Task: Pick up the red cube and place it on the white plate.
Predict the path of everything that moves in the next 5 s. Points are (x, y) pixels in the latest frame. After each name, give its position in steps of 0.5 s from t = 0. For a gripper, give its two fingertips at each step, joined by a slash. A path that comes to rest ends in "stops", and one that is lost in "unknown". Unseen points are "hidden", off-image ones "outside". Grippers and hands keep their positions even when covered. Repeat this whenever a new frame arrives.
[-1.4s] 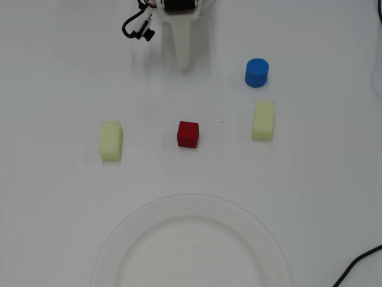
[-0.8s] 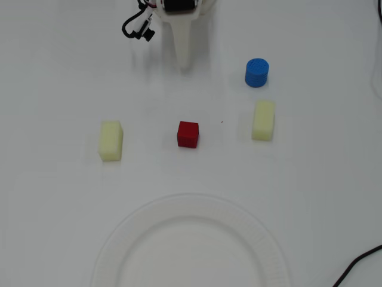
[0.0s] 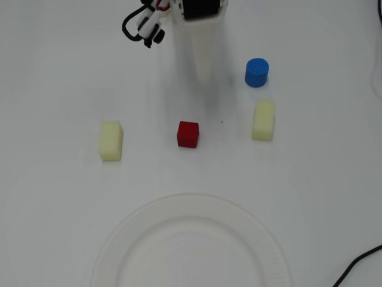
red cube: (188, 135) (184, 134) (181, 133) (178, 134) (181, 143) (185, 192) (190, 251) (194, 286) stops
gripper: (197, 52)/(202, 67) (195, 101)/(198, 143) (184, 119)/(182, 150) (172, 124)/(172, 126) (189, 137)/(190, 138) (183, 199)/(183, 200) (181, 218)/(183, 228) (180, 172)/(162, 238) (177, 96)/(144, 180) (180, 32)/(164, 92) (180, 46)/(172, 91)

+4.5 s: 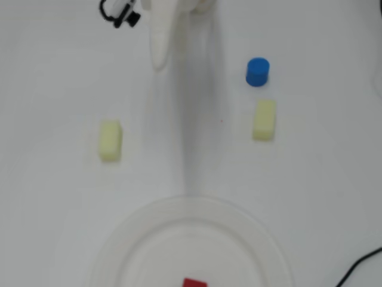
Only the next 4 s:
gripper: (180, 32)/(164, 92) (180, 46)/(172, 91) (182, 58)/(173, 82) (182, 63)/(182, 64) (178, 61)/(178, 62) stops

